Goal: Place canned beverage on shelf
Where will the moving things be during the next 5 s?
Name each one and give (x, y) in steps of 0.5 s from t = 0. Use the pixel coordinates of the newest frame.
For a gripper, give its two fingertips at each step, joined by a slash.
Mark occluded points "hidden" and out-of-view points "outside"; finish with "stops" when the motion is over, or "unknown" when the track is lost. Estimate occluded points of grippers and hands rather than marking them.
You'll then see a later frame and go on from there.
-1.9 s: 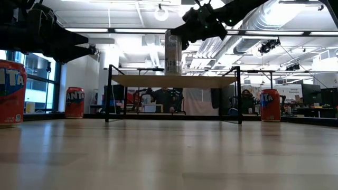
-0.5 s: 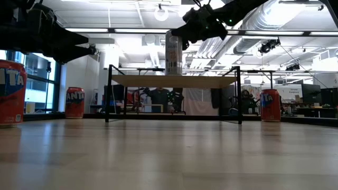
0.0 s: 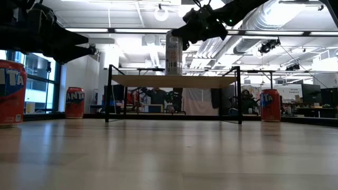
robot's right gripper: (172, 33)/(167, 41) (172, 33)/(167, 41) (170, 35)/(167, 42) (171, 34)/(167, 42) (174, 30)/(170, 38) (173, 21)/(171, 28) (190, 12)/(187, 22) (184, 37)/(183, 43) (184, 40)/(184, 45) (183, 40)/(183, 44) (182, 43)/(184, 44)

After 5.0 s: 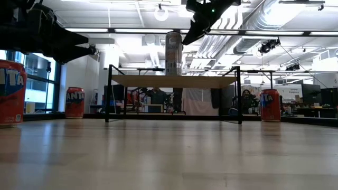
robot's right gripper: (182, 43)/(184, 44) (182, 43)/(185, 43) (180, 41)/(183, 42) (183, 44)/(186, 44) (194, 47)/(195, 48) (199, 5)/(203, 11) (236, 8)/(247, 18) (247, 41)/(261, 39) (248, 66)/(268, 64) (254, 86)/(274, 86) (263, 87)/(283, 87)

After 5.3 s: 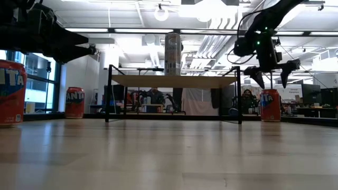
orange Fanta can: (270, 106) (271, 106) (269, 106) (268, 106) (269, 105) (268, 105) (275, 105) (273, 90) (244, 55) (211, 45) (197, 57)
robot's right gripper: (265, 89)/(284, 88) (266, 90)/(286, 89) (263, 94)/(281, 93) (260, 97)/(278, 97) (262, 100)/(277, 100) (260, 99)/(277, 96) (268, 97)/(287, 98) (264, 88)/(283, 88) (239, 37)/(254, 39) (205, 39)/(212, 42) (192, 52)/(197, 56)

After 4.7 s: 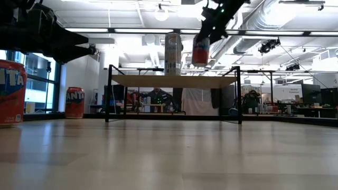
orange Fanta can: (201, 51) (194, 61) stops
robot's right gripper: (196, 42)/(202, 47) (191, 53)/(196, 57) (191, 55)/(195, 59) (191, 51)/(196, 55) (190, 55)/(195, 59) (193, 55)/(198, 59) (192, 52)/(198, 56) (192, 51)/(198, 55) (191, 51)/(197, 55) (190, 51)/(195, 55) (192, 53)/(197, 57)

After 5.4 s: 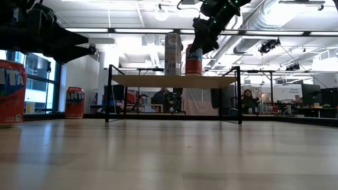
orange Fanta can: (194, 60) (193, 60) (198, 52) (201, 42) (201, 50) (198, 61) (203, 60) (207, 60) (210, 61) (210, 66) (210, 66)
robot's right gripper: (191, 52)/(196, 57) (190, 52)/(195, 56) (195, 42)/(200, 46) (203, 18)/(208, 23) (197, 44)/(202, 48) (194, 52)/(200, 56) (199, 47)/(205, 51) (202, 51)/(207, 54) (206, 53)/(212, 57) (206, 60)/(211, 64) (206, 60)/(212, 64)

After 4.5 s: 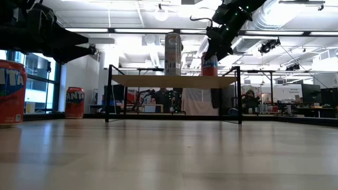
robot's right gripper: (206, 60)/(211, 64) (206, 60)/(212, 64) (206, 61)/(214, 65) (203, 59)/(211, 64) (207, 53)/(215, 56) (211, 27)/(219, 32) (216, 51)/(226, 53) (220, 57)/(229, 58) (218, 56)/(227, 57) (217, 56)/(226, 58) (231, 42)/(240, 45)

